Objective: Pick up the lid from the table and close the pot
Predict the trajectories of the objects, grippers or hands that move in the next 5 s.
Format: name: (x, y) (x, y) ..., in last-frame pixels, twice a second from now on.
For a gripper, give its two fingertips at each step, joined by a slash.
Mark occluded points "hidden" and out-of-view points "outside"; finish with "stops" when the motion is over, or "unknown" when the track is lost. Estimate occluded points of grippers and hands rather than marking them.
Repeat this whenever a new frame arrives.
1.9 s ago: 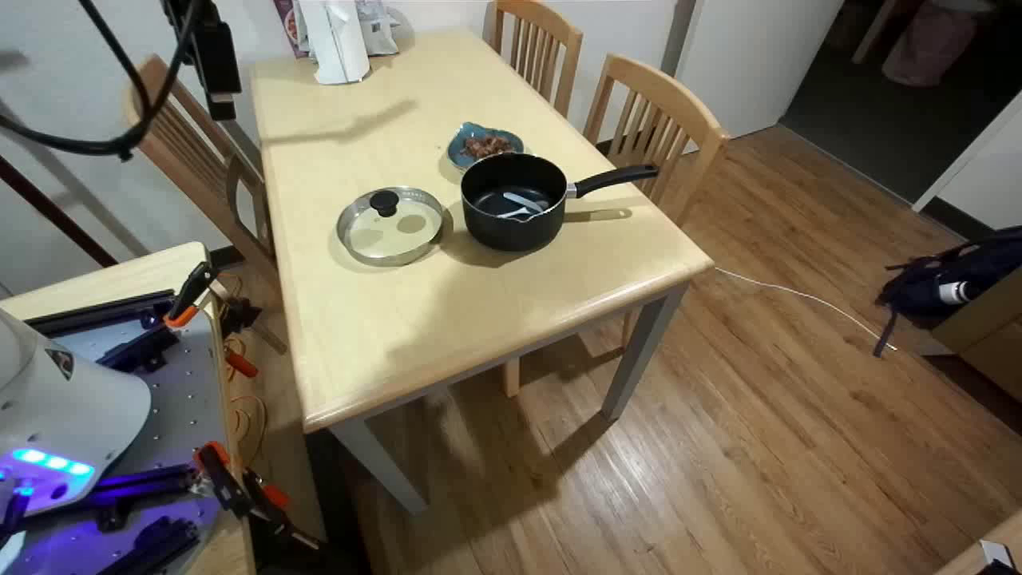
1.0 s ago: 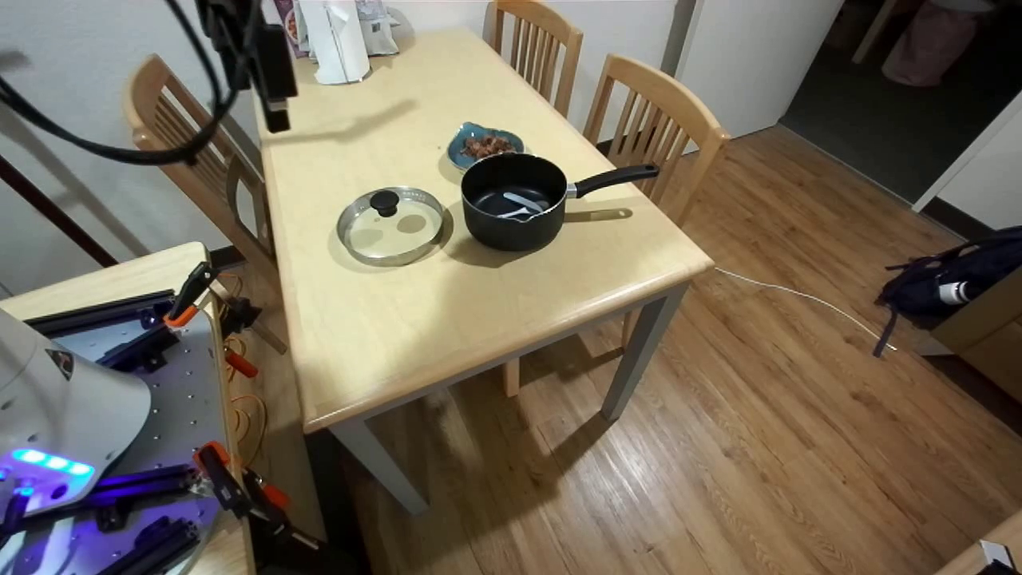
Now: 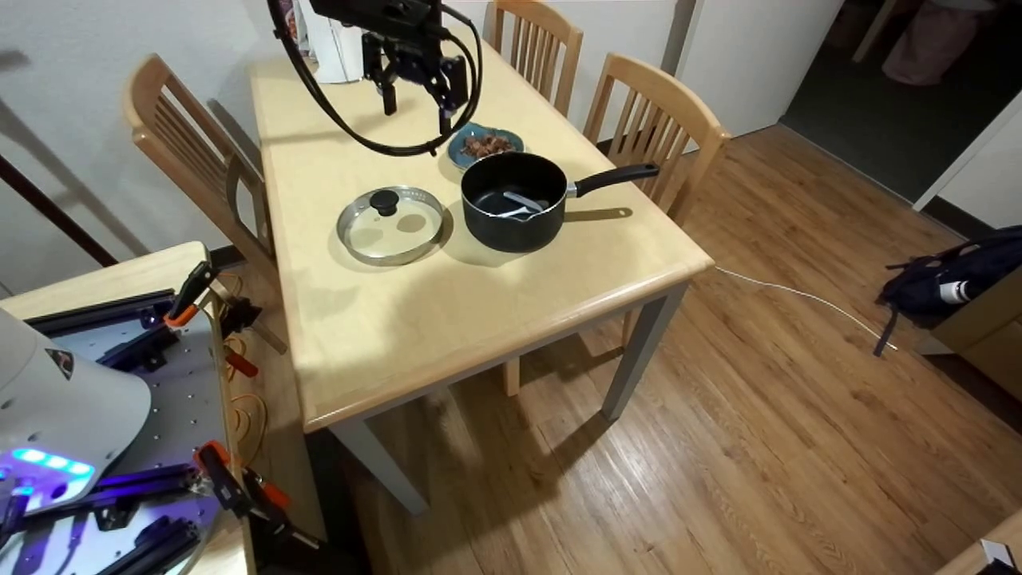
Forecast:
gripper: (443, 132)/(394, 115) (428, 150)/(385, 132) (416, 169)/(379, 149) (421, 174)/(381, 157) (413, 178)/(373, 163) (395, 198)/(357, 181) (384, 204)/(350, 185) (378, 200)/(344, 182) (377, 211)/(343, 195) (396, 225)/(360, 214) (402, 217)/(374, 211)

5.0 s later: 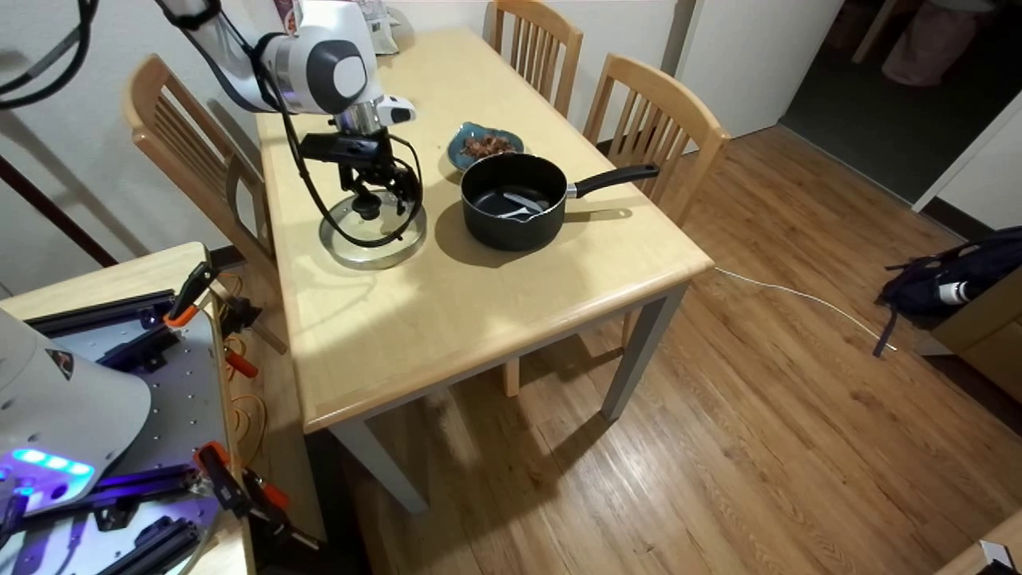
glass lid with black knob: (372, 227) (359, 220) (351, 217) (336, 212) stops
gripper: (402, 217)/(374, 211) (393, 216)/(365, 210) (389, 210)/(354, 201) (367, 203)/(334, 194) (360, 189)/(323, 179) (359, 189)/(323, 179) (356, 184)/(320, 173) (346, 150)/(310, 139) (338, 156)/(301, 140) (333, 165)/(296, 149) (325, 174)/(288, 158)

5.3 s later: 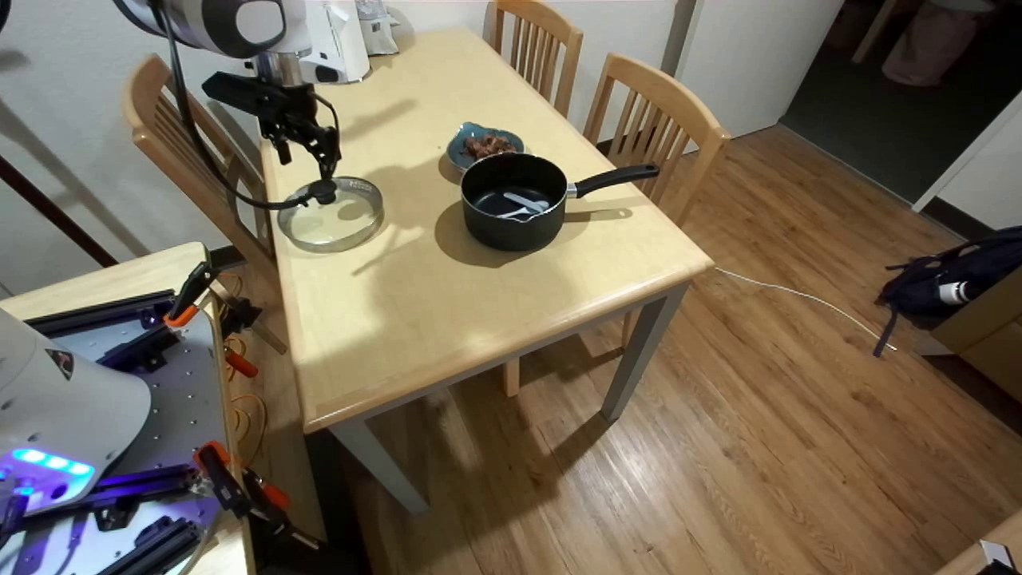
glass lid with black knob: (331, 212) (331, 212) (331, 212) (345, 204) (365, 192) (386, 176) (422, 124) (426, 113) (430, 112) (446, 96) (461, 80)
gripper: (326, 179)/(289, 164) (333, 188)/(296, 173) (338, 196)/(301, 182) (335, 199)/(312, 191) (355, 192)/(332, 186) (382, 163)/(360, 161) (416, 95)/(394, 100) (414, 91)/(392, 97) (419, 98)/(398, 104) (448, 60)/(423, 70) (451, 54)/(426, 65)

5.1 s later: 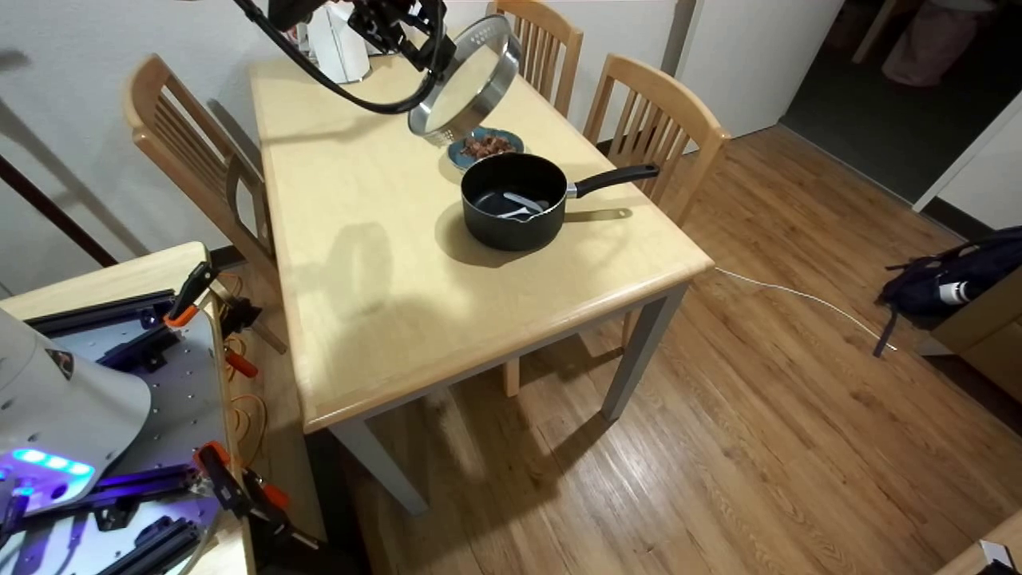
glass lid with black knob: (463, 78) (449, 102) (434, 125) (417, 153) (410, 166) (407, 174) (421, 177) (424, 180) (423, 184) (417, 181) (413, 160)
gripper: (451, 54)/(426, 65) (447, 73)/(422, 81) (425, 113)/(399, 111) (417, 134)/(393, 128) (413, 151)/(389, 142) (409, 158)/(386, 149) (423, 162)/(400, 154) (424, 166)/(401, 159) (424, 167)/(401, 159) (420, 171)/(398, 163) (403, 130)/(377, 125)

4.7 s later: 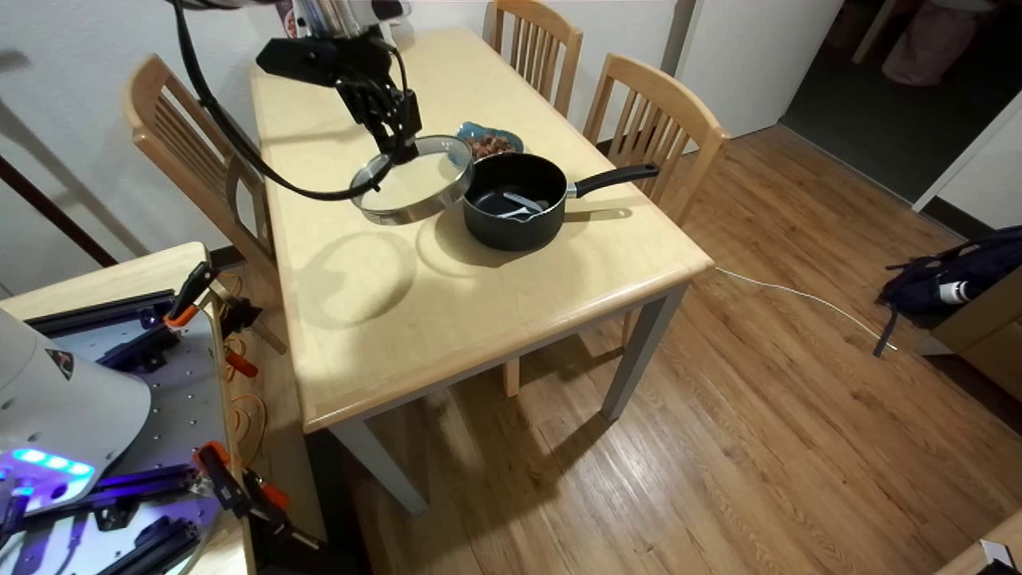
glass lid with black knob: (412, 177) (414, 146) (438, 152) (436, 164) (460, 119) (484, 107) (479, 137) (475, 166) (489, 122) (505, 72) (509, 77)
gripper: (412, 157)/(389, 150) (414, 117)/(383, 116) (448, 123)/(414, 126) (441, 140)/(406, 142) (470, 83)/(433, 92) (494, 70)/(456, 78) (475, 120)/(439, 125) (479, 148)/(448, 157) (504, 61)/(468, 74) (518, 25)/(484, 41) (518, 44)/(486, 59)

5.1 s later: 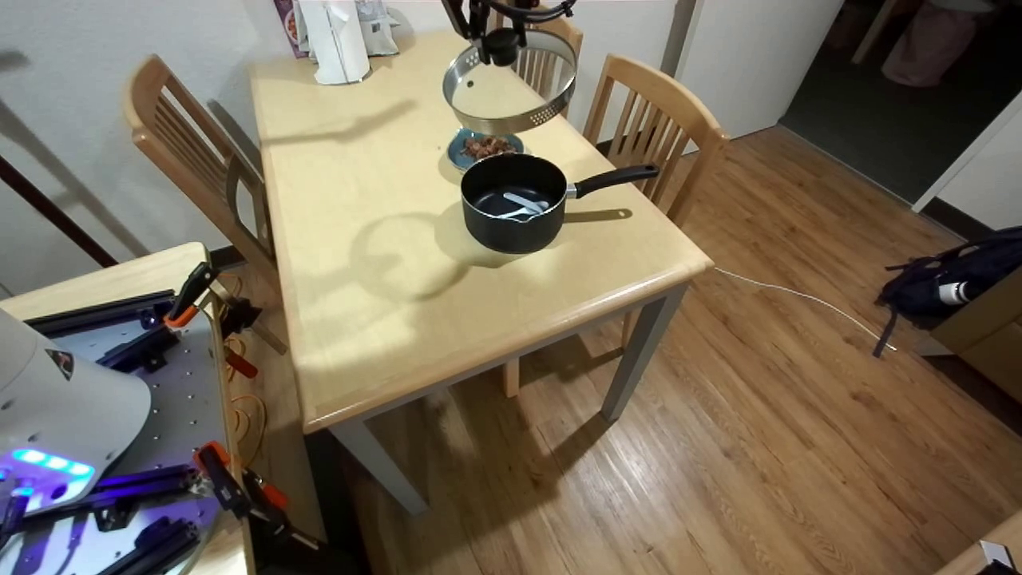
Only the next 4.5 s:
glass lid with black knob: (509, 80) (511, 96) (496, 123) (492, 141) (496, 151) (497, 164) (501, 174) (509, 177) stops
gripper: (520, 45)/(488, 61) (525, 64)/(497, 77) (511, 95)/(484, 102) (510, 118)/(485, 123) (513, 128)/(487, 131) (515, 142)/(488, 142) (515, 156)/(488, 157) (526, 154)/(501, 158) (526, 161)/(496, 166) (522, 107)/(477, 110)

